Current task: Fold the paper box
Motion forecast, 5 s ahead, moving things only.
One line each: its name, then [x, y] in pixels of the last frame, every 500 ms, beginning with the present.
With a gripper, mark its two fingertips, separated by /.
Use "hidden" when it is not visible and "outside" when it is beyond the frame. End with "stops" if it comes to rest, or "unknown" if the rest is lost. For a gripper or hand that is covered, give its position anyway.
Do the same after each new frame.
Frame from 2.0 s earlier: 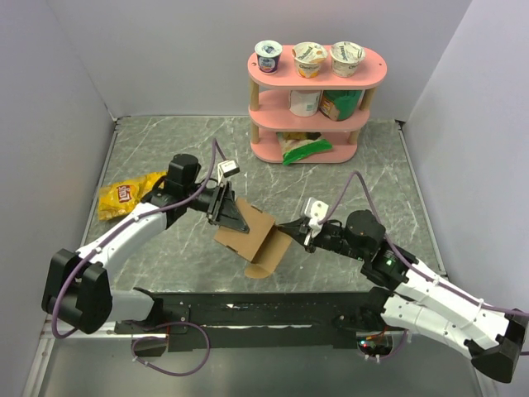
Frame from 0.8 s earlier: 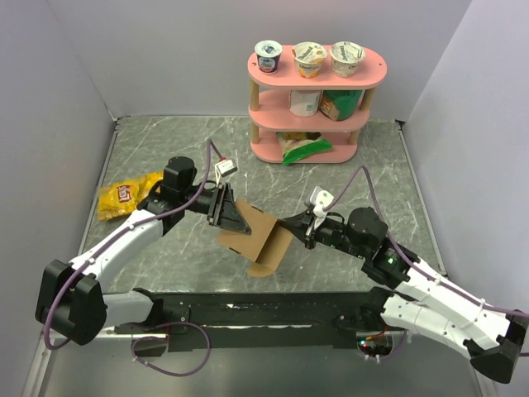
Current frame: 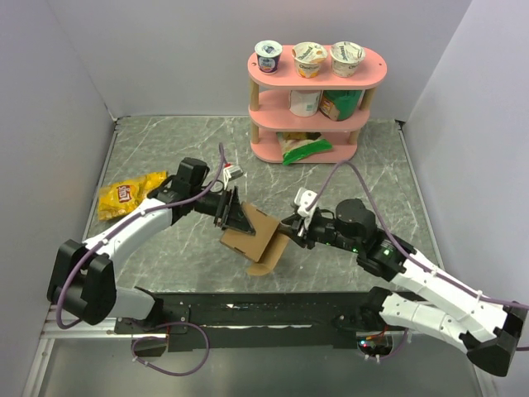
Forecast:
brown paper box: [255, 237] [249, 228] [248, 230] [249, 228] [250, 227] [251, 225] [253, 221] [254, 222] [255, 224] [257, 226] [254, 235]
robot's left gripper: [251, 234]/[254, 232] [245, 227]/[249, 222] [244, 230]/[247, 222] [246, 230]/[248, 222] [246, 230]/[248, 222] [247, 229]/[247, 221] [249, 224]/[247, 217] [249, 224]/[246, 217] [250, 227]/[249, 220] [251, 229]/[253, 225] [246, 239]/[248, 235]
robot's right gripper: [278, 229]/[281, 222] [273, 247]/[281, 218] [260, 277]/[261, 252] [256, 265]/[257, 253] [254, 254]/[254, 254] [260, 251]/[260, 251] [265, 246]/[265, 246] [268, 246]/[268, 246] [267, 249]/[267, 249] [264, 252]/[264, 252] [266, 252]/[274, 227]

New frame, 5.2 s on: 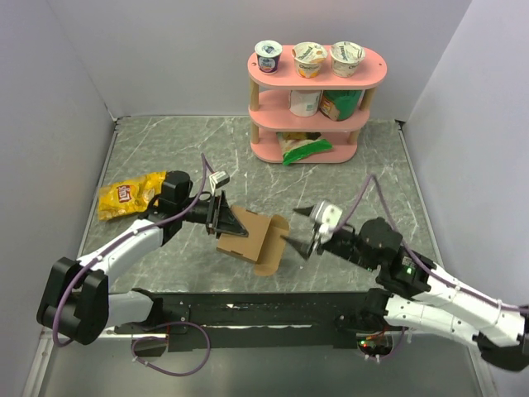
robot's left gripper: [246, 238]/[247, 234] [245, 238]/[245, 235] [246, 240]/[246, 237] [247, 241]/[248, 237] [247, 243]/[249, 239] [250, 247]/[253, 243] [251, 248]/[254, 245] [246, 244]/[249, 239] [243, 237]/[246, 231] stops
robot's right gripper: [279, 235]/[291, 210] [279, 230]/[289, 209] [276, 224]/[276, 224] [276, 228]/[276, 228] [275, 230]/[275, 230] [277, 234]/[277, 234] [277, 238]/[278, 236] [274, 241]/[282, 216] [257, 284]/[259, 258] [253, 270]/[255, 261] [255, 259]/[256, 259]

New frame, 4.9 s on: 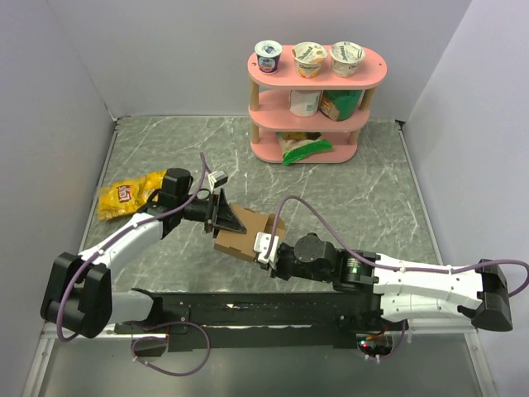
brown paper box: [249, 234] [249, 234] [252, 235] [252, 235] [250, 225] [249, 215] [249, 218] stops
robot's left gripper: [243, 237]/[246, 231] [243, 238]/[246, 233] [245, 237]/[249, 233] [248, 237]/[254, 233] [243, 226]/[248, 221] [242, 213]/[244, 209] [243, 220]/[244, 217] stops
robot's right gripper: [256, 259]/[256, 257] [255, 261]/[255, 261] [256, 260]/[256, 260] [258, 260]/[258, 258] [269, 252]/[282, 221] [272, 262]/[285, 236] [265, 249]/[277, 229] stops

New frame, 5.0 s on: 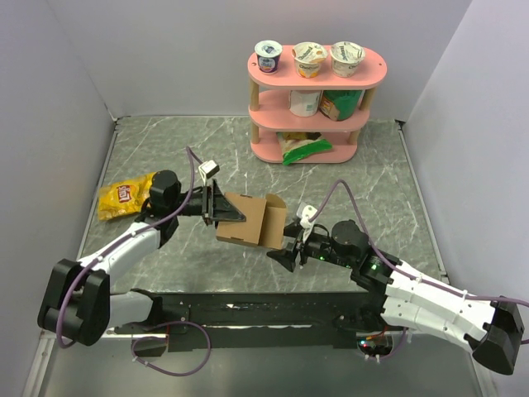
brown paper box: [250, 221] [249, 220] [248, 222] [246, 229] [246, 236] [248, 237] [252, 235] [253, 235] [251, 237] stops
robot's left gripper: [245, 223]/[245, 218] [244, 223]/[247, 220] [243, 223]/[246, 222] [240, 231]/[240, 235] [242, 235]/[241, 240] [243, 236]/[243, 240] [246, 233]/[247, 233] [246, 233]/[247, 232] [245, 235]/[245, 232] [243, 238]/[243, 234] [242, 239]/[243, 235]
robot's right gripper: [266, 253]/[276, 232] [264, 249]/[271, 234] [264, 250]/[278, 225] [279, 237]/[293, 211] [268, 233]/[278, 212] [268, 223]/[274, 211] [273, 221]/[275, 218] [275, 218]/[275, 218] [274, 220]/[274, 220] [272, 225]/[272, 225] [271, 228]/[271, 228]

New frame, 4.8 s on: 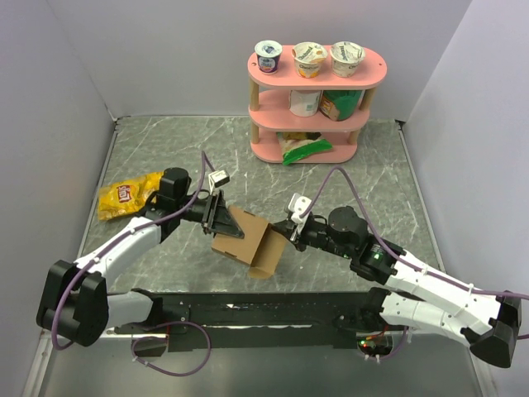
brown paper box: [249, 240] [252, 243] [252, 241] [247, 231] [247, 227] stops
robot's left gripper: [243, 238]/[243, 234] [244, 240]/[247, 237] [245, 238]/[250, 236] [240, 232]/[245, 227] stops
robot's right gripper: [272, 226]/[272, 226] [272, 229]/[272, 229] [272, 238]/[277, 226] [264, 261]/[273, 231] [252, 272]/[256, 251] [251, 259]/[253, 251] [251, 251]/[251, 251] [256, 249]/[256, 249] stops

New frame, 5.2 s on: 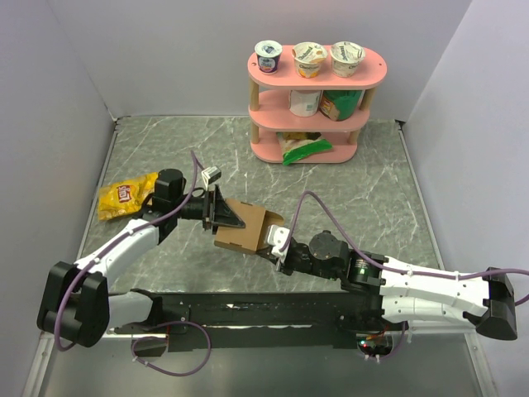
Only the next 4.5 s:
brown paper box: [248, 227] [250, 229] [247, 219] [247, 211] [246, 211] [247, 208] [248, 199] [245, 198] [245, 203] [247, 205]
robot's left gripper: [241, 230]/[244, 225] [244, 232]/[248, 227] [240, 221]/[244, 217] [239, 209]/[240, 208] [242, 211]/[245, 209] [251, 216]/[256, 214] [245, 202]/[258, 204] [244, 200]/[256, 212] [245, 202]/[256, 221] [261, 218]/[275, 240]
robot's right gripper: [257, 251]/[257, 251] [256, 254]/[256, 254] [258, 262]/[269, 231] [292, 215]/[307, 208] [267, 213]/[282, 205] [266, 218]/[282, 208] [274, 217]/[297, 204] [303, 200]/[331, 194] [306, 206]/[334, 200] [309, 203]/[337, 197]

